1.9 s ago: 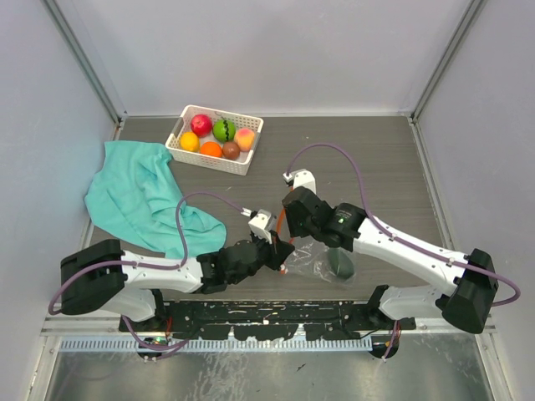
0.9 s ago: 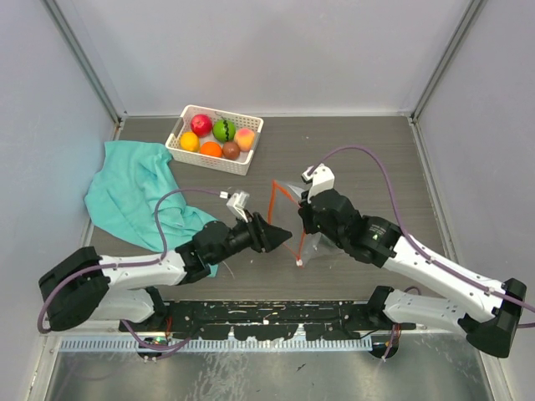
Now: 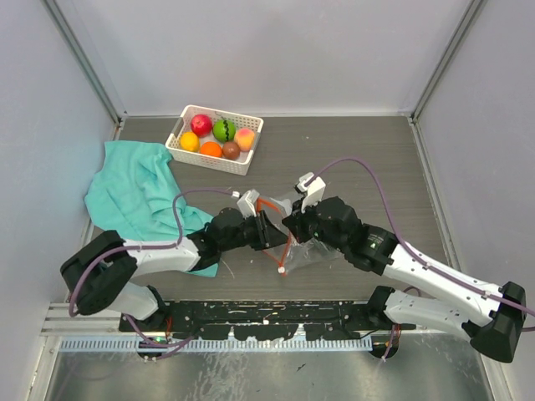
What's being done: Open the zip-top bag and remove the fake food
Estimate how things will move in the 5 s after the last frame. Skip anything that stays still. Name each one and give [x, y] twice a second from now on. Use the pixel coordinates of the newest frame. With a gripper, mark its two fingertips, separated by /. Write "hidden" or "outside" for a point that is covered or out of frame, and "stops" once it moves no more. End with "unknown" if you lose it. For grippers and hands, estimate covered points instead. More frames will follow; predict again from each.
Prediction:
dark green fake avocado: hidden [329, 249] [330, 249] [331, 250] [330, 250] [321, 248] [308, 247] [305, 247] stops
robot's left gripper: [286, 238]/[289, 238] [293, 236]/[296, 236] [293, 235]/[296, 234] [294, 236]/[296, 235] [294, 238]/[297, 237] [292, 242]/[298, 240] [293, 244]/[295, 243] [283, 246]/[285, 245] [286, 248]/[290, 248] stops
robot's right gripper: [284, 220]/[284, 220] [290, 215]/[298, 211] [320, 221]/[329, 223] [341, 243]/[352, 252] [346, 249]/[355, 257] [335, 247]/[340, 251] [319, 243]/[322, 245] [315, 242]/[318, 244] [312, 242]/[315, 244] [311, 242]/[313, 244] [310, 234]/[317, 238]

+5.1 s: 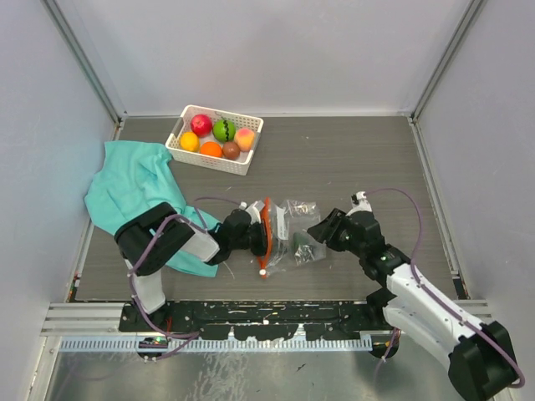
dark green fake avocado: [303, 246] [304, 246] [305, 246] [307, 245] [306, 240] [302, 235] [296, 234] [291, 232] [290, 232] [285, 231] [277, 231]
robot's left gripper: [286, 249]/[287, 249] [288, 246]/[290, 245] [287, 246]/[291, 242] [287, 244]/[294, 238] [292, 242]/[301, 236] [297, 247]/[306, 243] [290, 245]/[300, 240] [290, 244]/[299, 239] [289, 244]/[300, 239] [288, 242]/[299, 237] [281, 244]/[292, 238]
robot's right gripper: [309, 230]/[319, 235] [307, 244]/[325, 247] [320, 251]/[323, 252] [321, 260]/[321, 260] [314, 253]/[314, 253] [309, 248]/[310, 248] [304, 238]/[313, 239] [309, 233]/[312, 233] [303, 232]/[304, 232] [296, 232]/[297, 232] [301, 233]/[304, 234]

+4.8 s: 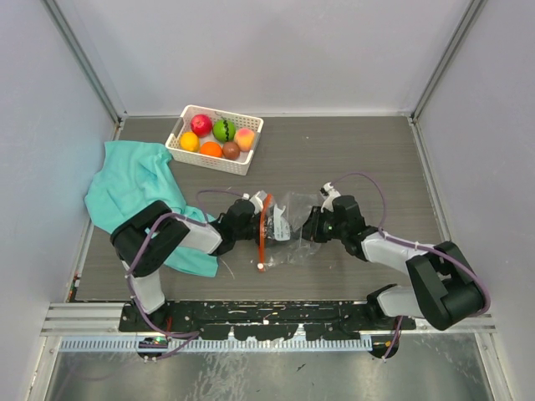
clear zip-top bag with orange zipper: [289, 230] [285, 233] [282, 233] [278, 233] [276, 235] stops
dark green fake avocado: [282, 230] [269, 232] [253, 232] [237, 231] [219, 223] [207, 200] [209, 165] [209, 145] hidden hidden hidden
robot's left gripper: [285, 242]/[296, 236] [276, 246]/[287, 241] [260, 246]/[272, 241] [247, 249]/[259, 243] [222, 240]/[233, 232] [210, 216]/[222, 208] [212, 175]/[224, 167] [207, 150]/[222, 142] [213, 144]/[231, 143] [190, 140]/[210, 141] [184, 139]/[210, 141]
robot's right gripper: [296, 233]/[299, 233] [306, 230]/[310, 231] [307, 228]/[312, 229] [307, 227]/[312, 228] [309, 230]/[314, 231] [308, 218]/[314, 219] [306, 215]/[313, 214] [306, 216]/[313, 216] stops

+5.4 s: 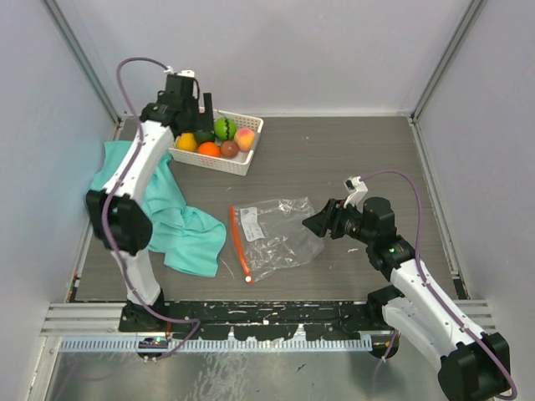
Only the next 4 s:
robot's left gripper: [179, 127]/[209, 125] [177, 151]/[201, 145] [174, 171]/[197, 171] [161, 182]/[186, 184] [161, 188]/[186, 190] [165, 191]/[188, 191] [173, 192]/[192, 190] [172, 195]/[192, 195] [171, 197]/[192, 196]
robot's right gripper: [304, 221]/[316, 219] [303, 206]/[324, 200] [309, 170]/[335, 165] [321, 139]/[353, 137] [334, 143]/[368, 143] [336, 148]/[371, 147] [335, 153]/[369, 153] [334, 156]/[367, 156] [333, 158]/[366, 158]

